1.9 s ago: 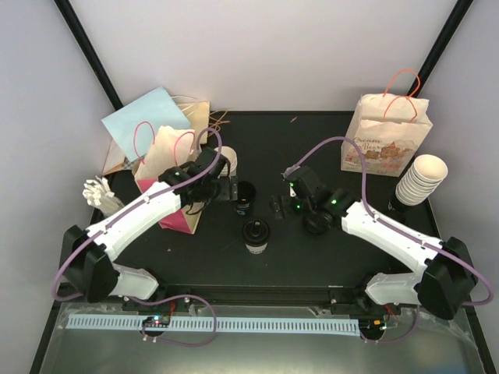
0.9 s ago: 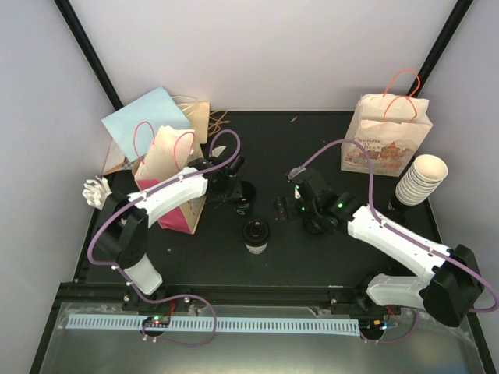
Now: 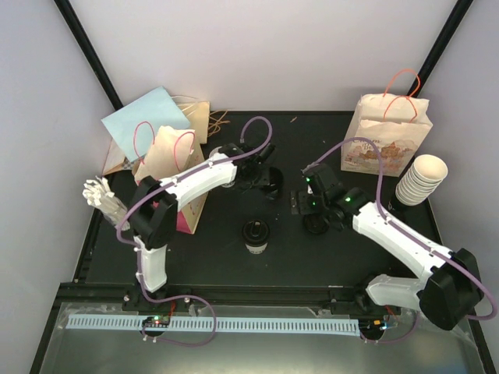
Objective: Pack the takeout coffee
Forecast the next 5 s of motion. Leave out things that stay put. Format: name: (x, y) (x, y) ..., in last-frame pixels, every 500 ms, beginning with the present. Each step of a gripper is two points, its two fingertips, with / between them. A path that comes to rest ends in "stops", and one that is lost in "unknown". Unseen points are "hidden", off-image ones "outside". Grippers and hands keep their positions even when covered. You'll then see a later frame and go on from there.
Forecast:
black cup: (272, 183) (276, 185) (278, 187) (276, 187) (275, 186) (277, 186) (292, 181) (321, 171) (328, 171) (331, 170) (333, 170)
left gripper: (270, 171)/(267, 186) (274, 172)/(271, 188) (277, 173)/(274, 189) (261, 159)/(259, 182) (236, 159)/(233, 185) (217, 166)/(211, 193) (213, 166)/(208, 193) (211, 167)/(207, 195) (211, 170)/(206, 197) (197, 160)/(192, 190) (178, 148)/(175, 180)
right gripper: (291, 192)/(293, 214) (294, 190)/(296, 213) (295, 185)/(297, 208) (287, 173)/(289, 195) (281, 170)/(285, 188) (281, 171)/(284, 187) (292, 167)/(297, 181) (320, 157)/(324, 171) (323, 157)/(327, 171) (300, 169)/(305, 187) (270, 188)/(278, 209)

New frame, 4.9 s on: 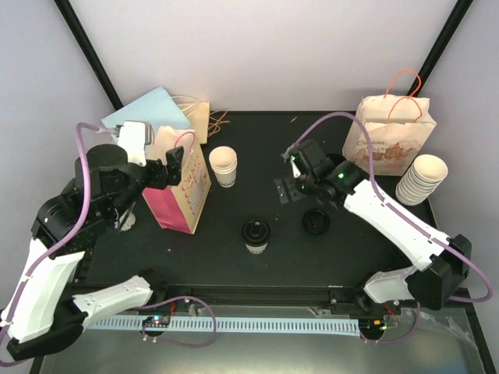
pink and tan paper bag: (173, 181) (173, 181) (173, 181) (173, 181) (173, 181) (173, 181) (173, 181) (173, 181) (173, 181) (167, 178) (153, 157)
left gripper: (182, 148)/(178, 181) (169, 146)/(168, 180) (155, 144)/(158, 178) (155, 145)/(158, 180) (154, 146)/(158, 181) (154, 149)/(157, 183) (146, 148)/(151, 178) (146, 144)/(152, 170) (152, 143)/(156, 166) (149, 143)/(152, 164) (133, 142)/(137, 160)
right gripper: (274, 181)/(281, 203) (257, 207)/(269, 225) (240, 233)/(257, 247) (240, 233)/(256, 248) (240, 234)/(256, 248) (240, 234)/(256, 249) (242, 229)/(258, 245) (248, 223)/(265, 240) (255, 221)/(272, 239) (259, 220)/(275, 238) (263, 216)/(279, 236)

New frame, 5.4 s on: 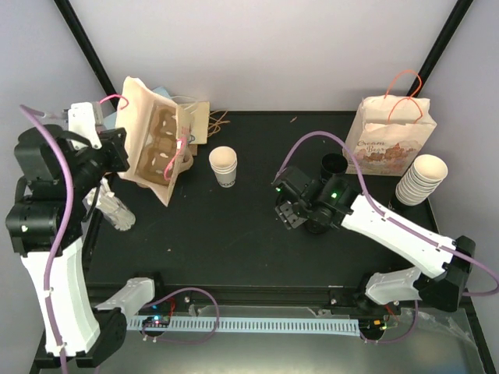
white coffee cup with black lid: hidden hidden hidden hidden hidden (327, 181) (324, 185) (316, 190) (308, 194) (300, 196) (290, 198)
pink and tan paper bag: (153, 140) (201, 164) (221, 204) (225, 213) (228, 222) (229, 219) (230, 211) stops
left gripper: (126, 140)/(128, 158) (156, 153)/(157, 157) (197, 184)/(197, 187) (209, 192)/(208, 196) (221, 200)/(219, 204) stops
right gripper: (276, 208)/(289, 229) (299, 192)/(307, 214) (306, 185)/(313, 209) (308, 185)/(315, 209) (310, 185)/(317, 209) (312, 185)/(320, 210) (314, 185)/(323, 210) (316, 182)/(323, 209) (315, 182)/(318, 209) (313, 183)/(312, 210) (305, 184)/(302, 211)

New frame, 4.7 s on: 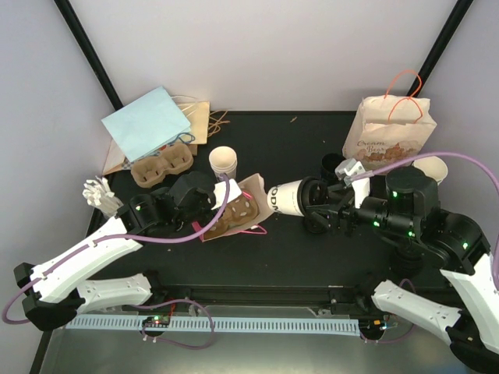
white coffee cup with black lid: (297, 197) (284, 199) (274, 203) (270, 209) (263, 216) (266, 217) (267, 217) (267, 217) (267, 217) (267, 216) (257, 221)
pink and tan paper bag: (231, 209) (232, 211) (232, 213) (230, 213) (231, 213) (232, 212) (234, 214) (235, 216) (235, 217) (236, 220) (235, 226)
left gripper: (222, 203)/(220, 206) (222, 202)/(220, 206) (222, 202)/(220, 205) (222, 201)/(220, 205) (222, 201)/(220, 205) (223, 201)/(220, 205) (225, 200)/(223, 204) (230, 200)/(227, 203) (232, 199)/(230, 203) (232, 200)/(229, 204) (231, 204)/(228, 208)
right gripper: (312, 184)/(309, 210) (299, 184)/(297, 211) (290, 187)/(288, 214) (285, 193)/(283, 221) (274, 201)/(274, 229) (274, 202)/(274, 230) (274, 201)/(274, 229) (274, 201)/(274, 229) (274, 201)/(274, 229) (274, 200)/(274, 228) (262, 205)/(265, 233)

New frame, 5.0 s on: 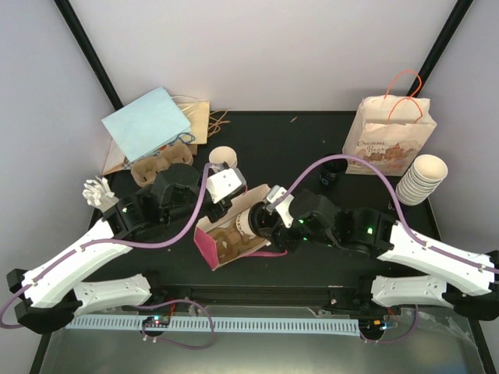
white coffee cup with black lid: (257, 221) (256, 223) (260, 225) (261, 231) (266, 234) (260, 234) (260, 237) (254, 249) (251, 250) (249, 252) (246, 249)
pink and tan paper bag: (235, 227) (235, 226) (235, 227) (237, 233) (240, 238) (238, 237) (240, 236) (241, 238) (237, 241) (233, 244) (231, 241)
left gripper: (231, 204)/(228, 208) (232, 204)/(229, 208) (235, 206)/(232, 210) (238, 213)/(235, 217) (244, 217)/(242, 221) (244, 216)/(242, 220) (242, 212)/(240, 216) (242, 212)/(240, 215) (240, 215)/(238, 218) stops
right gripper: (261, 206)/(264, 233) (259, 208)/(262, 235) (263, 212)/(265, 238) (266, 217)/(264, 244) (271, 221)/(268, 248) (265, 222)/(262, 248) (265, 225)/(261, 251) (258, 238)/(248, 261) (261, 243)/(241, 257) (263, 248)/(234, 253) (262, 245)/(232, 249)

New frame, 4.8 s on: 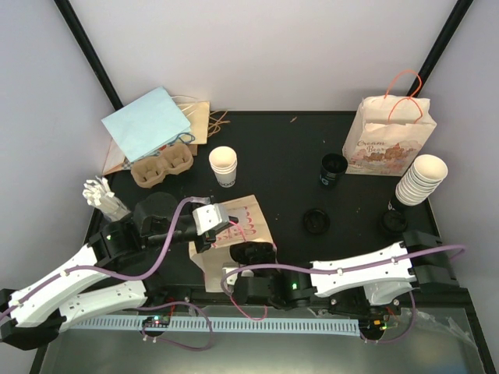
left gripper: (238, 219)/(236, 222) (242, 217)/(240, 220) (244, 216)/(242, 219) (243, 218)/(242, 221) (237, 212)/(240, 229) (226, 198)/(234, 233) (215, 168)/(204, 199) (208, 162)/(198, 188) (212, 168)/(205, 191) (218, 173)/(211, 192) (224, 174)/(217, 191)
right gripper: (264, 246)/(233, 249) (260, 243)/(229, 247) (257, 242)/(226, 246) (261, 242)/(229, 247) (262, 242)/(231, 247) (262, 242)/(231, 247) (262, 242)/(231, 247) (262, 242)/(231, 247) (262, 242)/(231, 247) (263, 241)/(232, 245) (264, 236)/(230, 240)

